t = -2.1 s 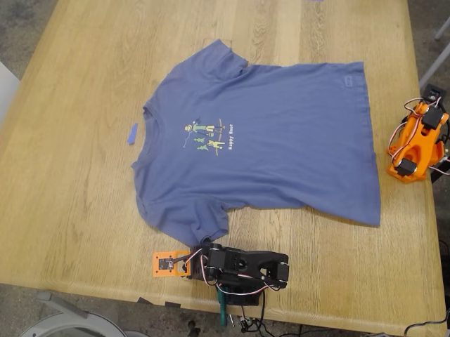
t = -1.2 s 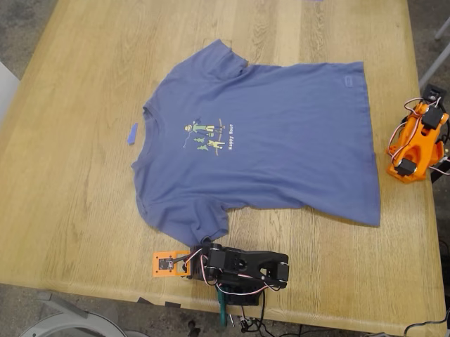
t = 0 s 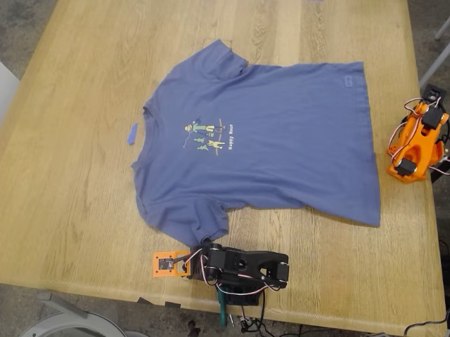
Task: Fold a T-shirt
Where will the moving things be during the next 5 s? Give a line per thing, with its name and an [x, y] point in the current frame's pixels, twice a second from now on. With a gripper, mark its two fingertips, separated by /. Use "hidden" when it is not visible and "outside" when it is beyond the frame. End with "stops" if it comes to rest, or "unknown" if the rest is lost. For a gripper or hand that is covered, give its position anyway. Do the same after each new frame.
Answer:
left gripper: [195, 264]/[191, 265] [195, 264]/[191, 265] [195, 262]/[191, 263] [195, 257]/[191, 259] [192, 252]/[189, 254] [182, 243]/[177, 246] [174, 232]/[164, 245] [176, 224]/[157, 256] [175, 207]/[155, 241] [183, 190]/[159, 219] [178, 176]/[154, 197]
right gripper: [409, 117]/[411, 114] [409, 117]/[411, 114] [406, 115]/[408, 113] [403, 105]/[405, 103] [391, 91]/[393, 88] [374, 91]/[376, 88] [364, 100]/[371, 92] [359, 113]/[375, 98] [366, 126]/[375, 106] [344, 143]/[346, 122] [308, 154]/[308, 133]

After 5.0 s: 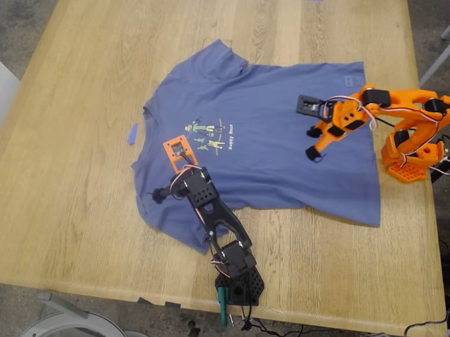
left gripper: [178, 176]/[154, 197] [166, 164]/[141, 182] [163, 172]/[139, 187] [154, 169]/[130, 185] [152, 170]/[129, 186] [151, 170]/[130, 184] [149, 169]/[130, 181] [147, 167]/[130, 178] [146, 167]/[132, 174] [145, 166]/[135, 171] [144, 166]/[137, 169]
right gripper: [308, 154]/[308, 133] [288, 163]/[288, 141] [276, 171]/[274, 150] [276, 177]/[274, 157] [280, 177]/[279, 158] [281, 175]/[280, 157] [278, 173]/[277, 155] [273, 170]/[273, 152] [267, 171]/[267, 153] [261, 171]/[261, 154] [257, 173]/[258, 156]

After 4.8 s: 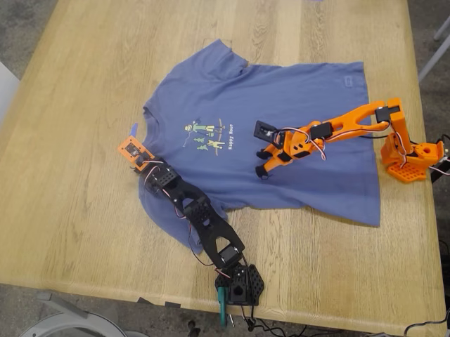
blue T-shirt: [250, 144] [250, 144] [251, 144] [252, 144] [253, 144] [254, 144] [258, 141] [264, 136] [271, 131] [277, 127] [285, 127]
left gripper: [144, 166]/[137, 169] [144, 166]/[138, 169] [145, 166]/[138, 169] [150, 165]/[144, 168] [158, 163]/[154, 165] [166, 159]/[162, 162] [185, 144]/[181, 146] [212, 136]/[208, 137] [239, 130]/[235, 131] [266, 130]/[262, 129] [294, 136]/[290, 135]
right gripper: [257, 172]/[257, 154] [256, 176]/[258, 159] [255, 179]/[258, 163] [254, 181]/[257, 165] [254, 182]/[256, 167] [255, 180]/[255, 172] [251, 169]/[251, 164] [255, 150]/[255, 146] [262, 130]/[261, 126] [271, 114]/[270, 110] [276, 106]/[274, 102]

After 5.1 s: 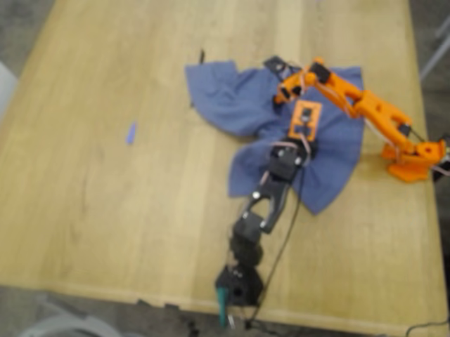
left gripper: [300, 138]/[296, 136] [323, 145]/[319, 143] [340, 157]/[335, 154] [339, 161]/[335, 157] [324, 154]/[321, 152] [323, 153]/[319, 150] [328, 155]/[325, 153] [330, 157]/[327, 155] [328, 157]/[324, 155] [325, 157]/[321, 155] [319, 156]/[316, 154]
right gripper: [276, 105]/[275, 100] [278, 103]/[276, 98] [276, 103]/[274, 98] [276, 104]/[274, 100] [278, 100]/[276, 96] [278, 99]/[276, 94] [280, 94]/[278, 90] stops

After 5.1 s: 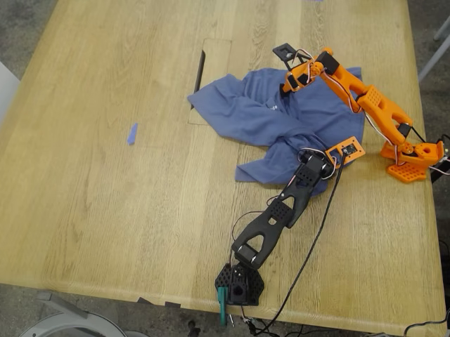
blue T-shirt: [289, 123] [285, 122] [279, 122] [271, 117] [268, 112] [268, 109] [283, 111] [304, 107] [321, 101] [329, 97] [342, 107]
left gripper: [318, 156]/[314, 154] [308, 149]/[305, 147] [295, 143]/[291, 141] [279, 129]/[276, 127] [276, 117]/[272, 115] [276, 108]/[272, 106] [280, 104]/[276, 102] [284, 98]/[279, 95] [289, 91]/[284, 88] [292, 86]/[287, 84] [303, 101]/[297, 98]
right gripper: [283, 93]/[281, 88] [284, 93]/[282, 88] [282, 94]/[280, 90] [282, 90]/[280, 85] [287, 81]/[286, 76] [300, 70]/[299, 65] [325, 54]/[326, 48] [351, 36]/[353, 30] [369, 22]/[372, 16] [380, 14]/[384, 8] [398, 21]/[401, 15]

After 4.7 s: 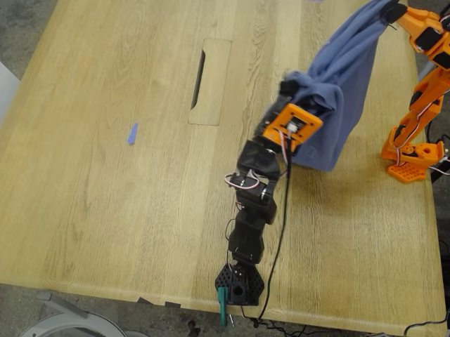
blue T-shirt: [328, 95] [352, 116] [363, 138] [363, 155] [354, 164] [341, 169] [330, 177] [319, 183] [310, 180] [298, 174] [285, 165]
left gripper: [292, 85]/[287, 83] [309, 112]/[304, 108] [344, 145]/[339, 141] [356, 163]/[352, 158] [347, 169]/[343, 164] [326, 172]/[321, 168] [301, 178]/[297, 175] [277, 181]/[272, 179] [253, 167]/[249, 167] [233, 149]/[229, 150] [220, 136]/[215, 136]
right gripper: [383, 13]/[387, 7] [408, 26]/[411, 20] [420, 43]/[423, 36] [422, 60]/[423, 53] [412, 76]/[412, 70] [391, 91]/[390, 85] [360, 108]/[360, 103] [329, 121]/[328, 116] [304, 112]/[304, 107] [286, 100]/[287, 95] [275, 89]/[276, 84]

